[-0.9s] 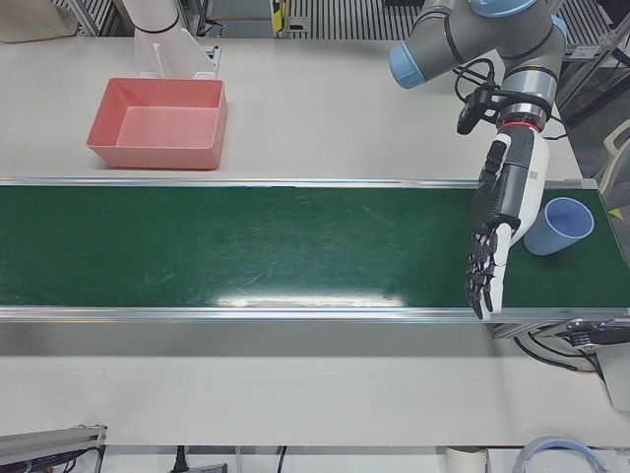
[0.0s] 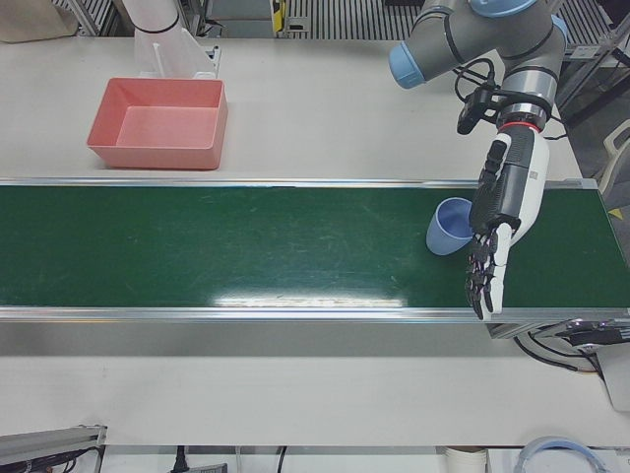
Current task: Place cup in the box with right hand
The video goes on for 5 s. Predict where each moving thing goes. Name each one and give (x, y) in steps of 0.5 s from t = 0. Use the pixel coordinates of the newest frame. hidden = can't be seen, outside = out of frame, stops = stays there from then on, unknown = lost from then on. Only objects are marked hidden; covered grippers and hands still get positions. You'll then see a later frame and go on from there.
blue plastic cup: (452, 226) (385, 226) (313, 225) (241, 225) (184, 224) (131, 224) (76, 223) (22, 223) hidden hidden hidden

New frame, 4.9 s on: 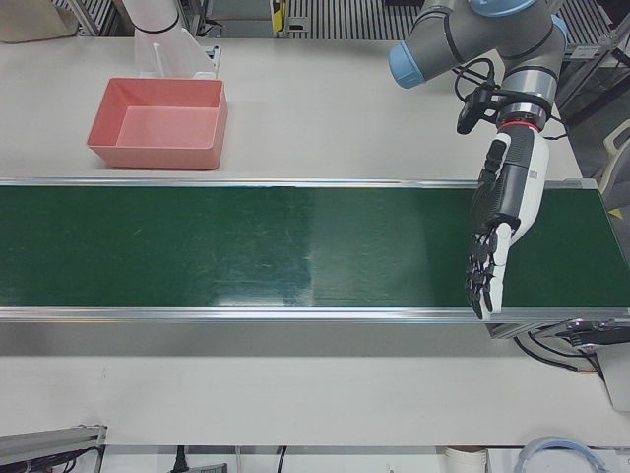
blue plastic cup: hidden hidden hidden hidden hidden hidden hidden hidden (101, 120) (145, 126) (181, 134)

